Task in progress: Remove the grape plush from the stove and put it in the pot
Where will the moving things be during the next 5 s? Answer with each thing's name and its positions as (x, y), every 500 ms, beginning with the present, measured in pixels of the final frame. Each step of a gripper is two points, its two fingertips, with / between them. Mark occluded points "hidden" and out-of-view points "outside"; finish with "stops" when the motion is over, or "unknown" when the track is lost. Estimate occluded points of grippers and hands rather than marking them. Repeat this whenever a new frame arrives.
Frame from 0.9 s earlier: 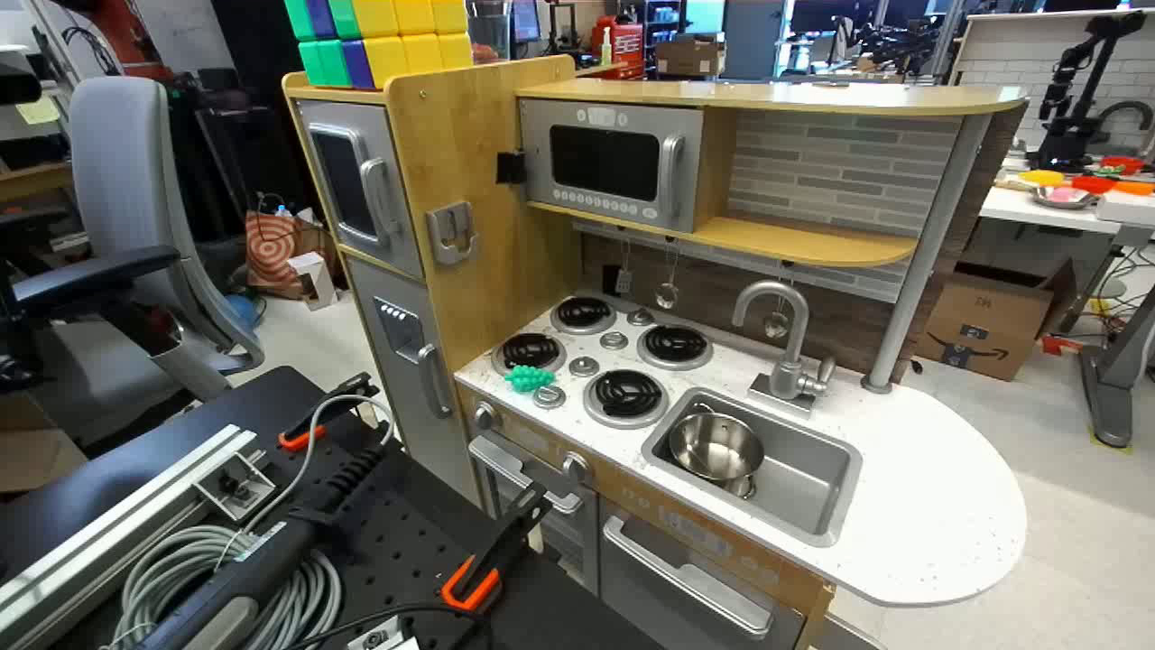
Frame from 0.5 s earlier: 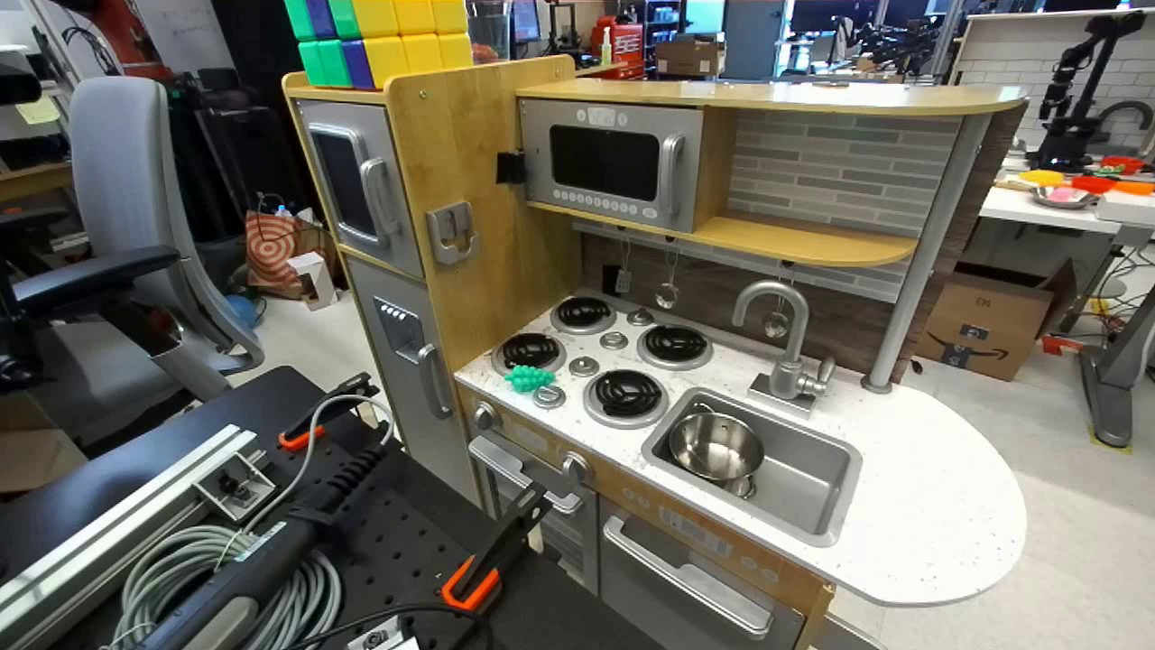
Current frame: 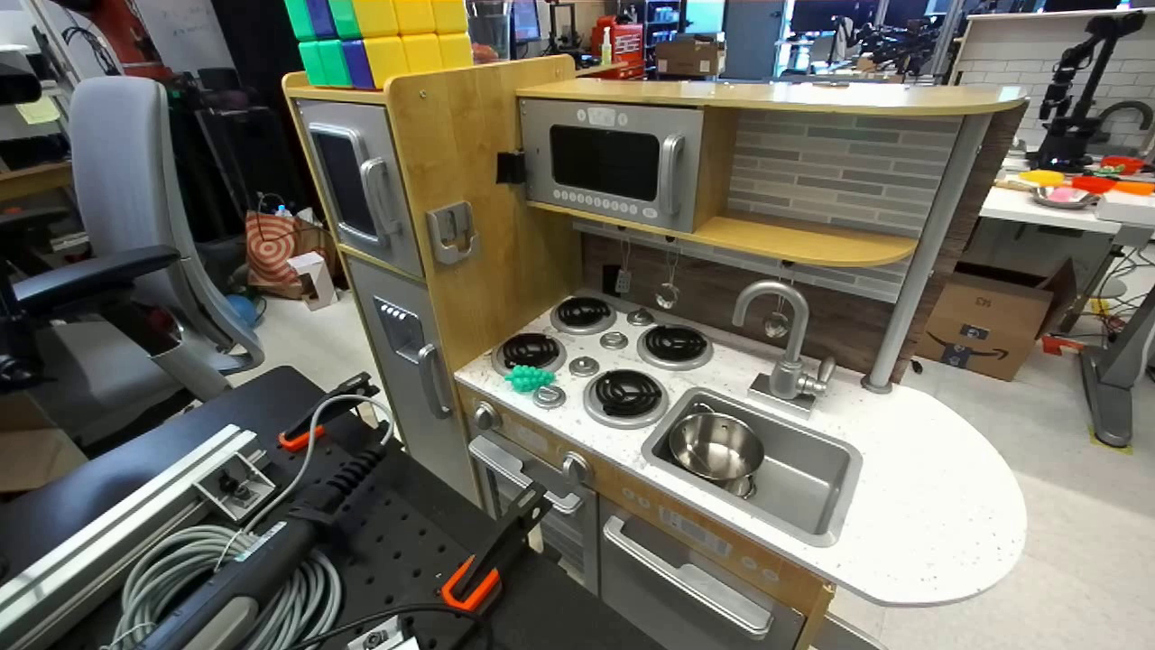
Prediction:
gripper: outside (486, 146)/(462, 126) (530, 216)/(515, 194) (535, 214)/(523, 188) (531, 297)/(526, 264) (557, 361)/(550, 327) (559, 373)/(553, 338) (545, 376)/(537, 343) (541, 390)/(530, 359) (544, 397)/(534, 370) (545, 403)/(540, 389)

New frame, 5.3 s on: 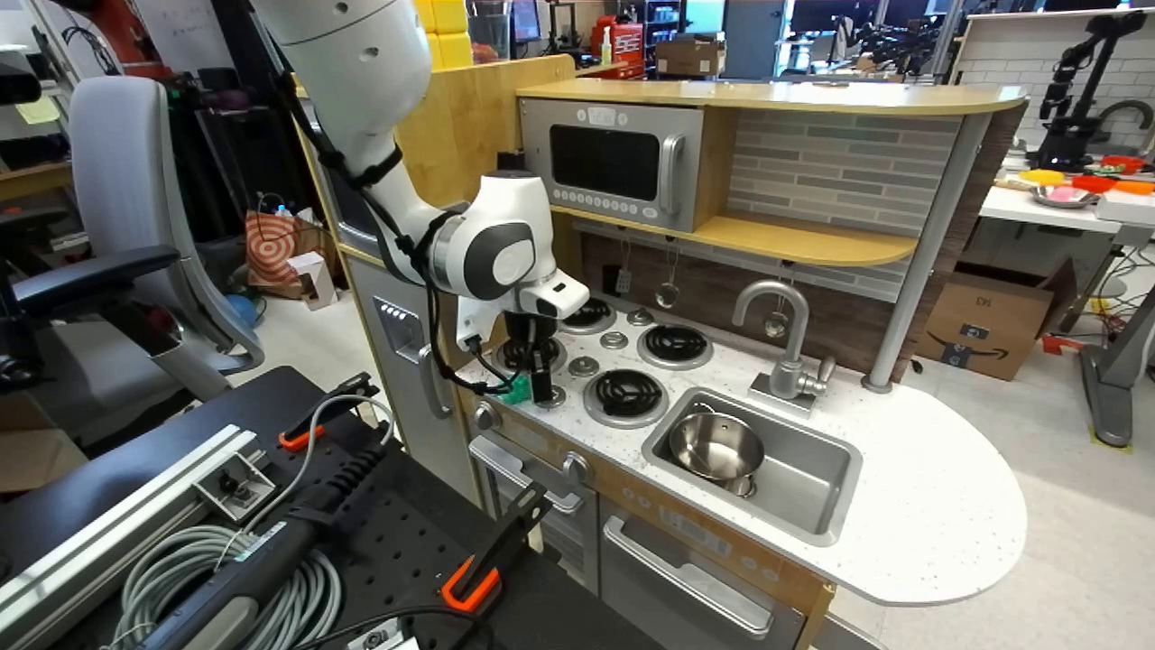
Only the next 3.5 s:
green grape plush: (523, 386) (567, 334) (619, 303) (670, 345) (721, 386) (714, 412) (707, 428) (718, 451)
gripper: (544, 400)/(541, 388) (590, 336)/(589, 326) (646, 307)/(646, 297) (688, 373)/(689, 361) (756, 401)/(760, 389) (748, 427)/(753, 416) (733, 447)/(739, 438) (734, 450)/(744, 438)

